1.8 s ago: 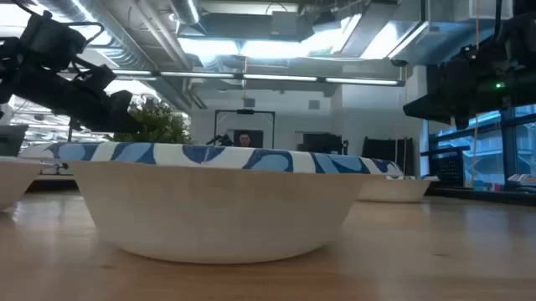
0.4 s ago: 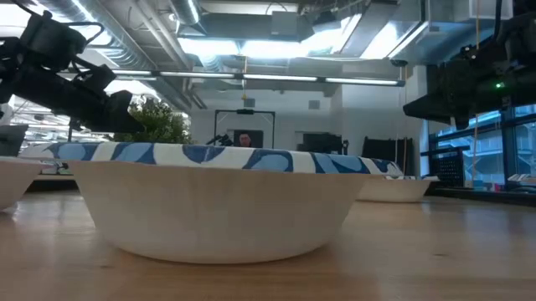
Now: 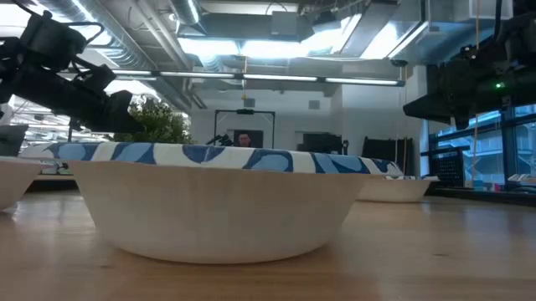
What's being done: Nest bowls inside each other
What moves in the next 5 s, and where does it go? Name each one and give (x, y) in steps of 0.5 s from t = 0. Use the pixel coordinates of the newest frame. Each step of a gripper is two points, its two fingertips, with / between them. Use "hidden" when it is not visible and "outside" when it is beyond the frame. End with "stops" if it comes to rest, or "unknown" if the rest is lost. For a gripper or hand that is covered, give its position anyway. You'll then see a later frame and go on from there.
robot's right gripper: (402, 111)/(404, 113) (402, 110)/(404, 113) (402, 110)/(404, 113) (401, 102)/(403, 105) (401, 105)/(402, 108) (410, 94)/(411, 97) (404, 100)/(405, 103) (402, 114)/(406, 116) (396, 117)/(401, 120) (397, 146)/(405, 151) (398, 161)/(413, 165)

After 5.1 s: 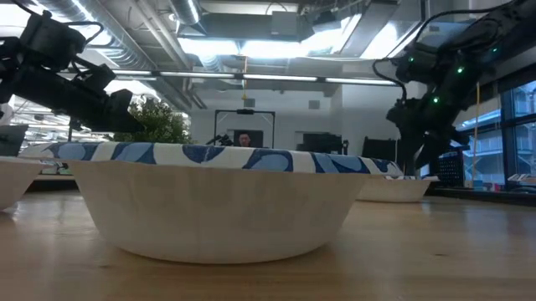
blue-patterned paper bowl: (391, 188) (391, 188) (391, 188) (391, 188) (392, 187) (382, 180) (352, 150) (316, 114) (287, 103) (250, 116) (247, 142)
robot's right gripper: (400, 165)/(415, 168) (401, 180)/(416, 181) (401, 189)/(415, 190) (404, 189)/(409, 189) (404, 189)/(407, 189) (395, 182)/(397, 182) (355, 137)/(356, 138) (331, 113)/(333, 115) (298, 115)/(300, 117) (261, 125)/(262, 128) (263, 147)/(265, 149)

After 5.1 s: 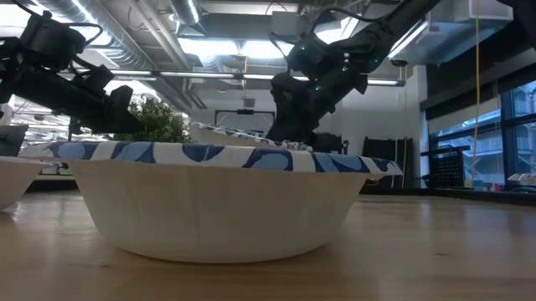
blue-patterned paper bowl: (249, 147) (251, 161) hidden hidden hidden hidden hidden hidden hidden hidden hidden
robot's left gripper: (137, 131)/(144, 129) (137, 131)/(144, 129) (137, 131)/(144, 129) (138, 131)/(144, 129) (143, 127)/(148, 125) (136, 135)/(141, 134) (129, 139)/(136, 138) (121, 147)/(130, 145) (112, 166)/(121, 166) (122, 170)/(132, 169) (120, 174)/(130, 173)
robot's right gripper: (264, 147)/(265, 149) (263, 150)/(266, 155) (256, 138)/(261, 143) (251, 126)/(254, 131) (290, 97)/(293, 101) (327, 97)/(331, 102) (331, 90)/(334, 95) stops

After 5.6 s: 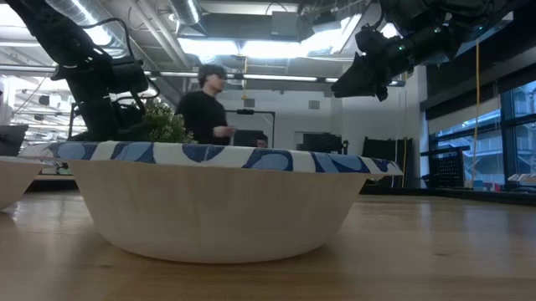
blue-patterned paper bowl: hidden hidden hidden hidden (213, 125) (228, 117) (235, 147) hidden hidden hidden hidden
robot's left gripper: (123, 174)/(128, 173) (126, 174)/(127, 173) (140, 168)/(141, 168) (169, 135)/(169, 135) (189, 116)/(189, 116) (205, 110)/(205, 110) (210, 145)/(210, 145) (221, 148)/(222, 145) (218, 152)/(222, 148) (225, 124)/(227, 120) (210, 105)/(211, 100)
robot's right gripper: (331, 90)/(334, 95) (331, 91)/(334, 95) (333, 93)/(336, 98) (334, 96)/(337, 101) (337, 99)/(340, 103) (337, 100)/(340, 103) (337, 99)/(340, 103) (337, 99)/(340, 103) (337, 99)/(340, 103) (346, 109)/(347, 114) (364, 111)/(362, 119)

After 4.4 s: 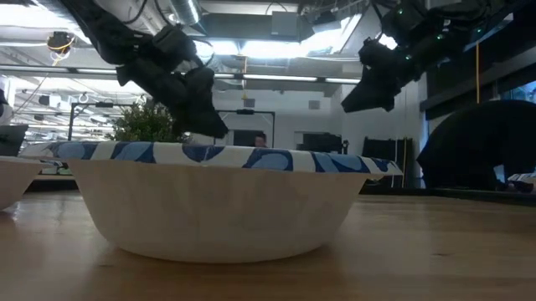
blue-patterned paper bowl: (531, 181) (531, 181) (531, 181) (531, 181) (531, 181) (531, 181) (531, 184) (532, 191) (497, 182) (387, 132) (289, 124)
robot's left gripper: (224, 136)/(227, 132) (212, 103)/(214, 99) (212, 101)/(212, 96) (213, 100)/(213, 95) (213, 99)/(213, 94) (213, 99)/(213, 94) (213, 100)/(213, 95) (213, 100)/(213, 95) (213, 100)/(213, 95) (213, 100)/(213, 95) (212, 104)/(213, 99)
robot's right gripper: (342, 106)/(344, 111) (356, 105)/(354, 113) (438, 117)/(428, 129) (531, 124)/(512, 138) outside outside outside outside (473, 166)/(472, 167) (374, 114)/(373, 115) (299, 108)/(299, 109)

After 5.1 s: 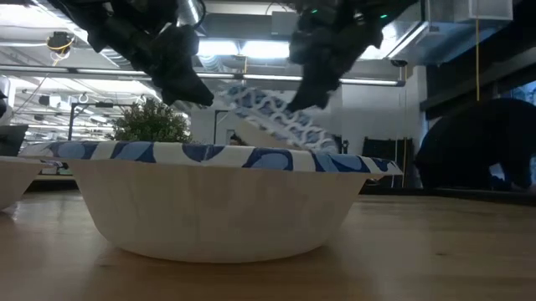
blue-patterned paper bowl: (277, 125) (238, 137) hidden hidden hidden hidden hidden hidden hidden hidden hidden
robot's left gripper: (211, 104)/(212, 100) (199, 103)/(200, 100) (196, 102)/(197, 99) (192, 105)/(193, 103) (188, 107)/(188, 103) (181, 111)/(179, 107) (169, 81)/(166, 76) (158, 77)/(155, 72) stops
robot's right gripper: (291, 111)/(291, 111) (258, 127)/(258, 127) (257, 138)/(257, 140) (258, 137)/(259, 141) (262, 131)/(261, 137) (266, 112)/(263, 119) (257, 103)/(256, 110) (257, 134)/(259, 143) (267, 149)/(269, 158) (272, 161)/(274, 170) (277, 175)/(279, 182)

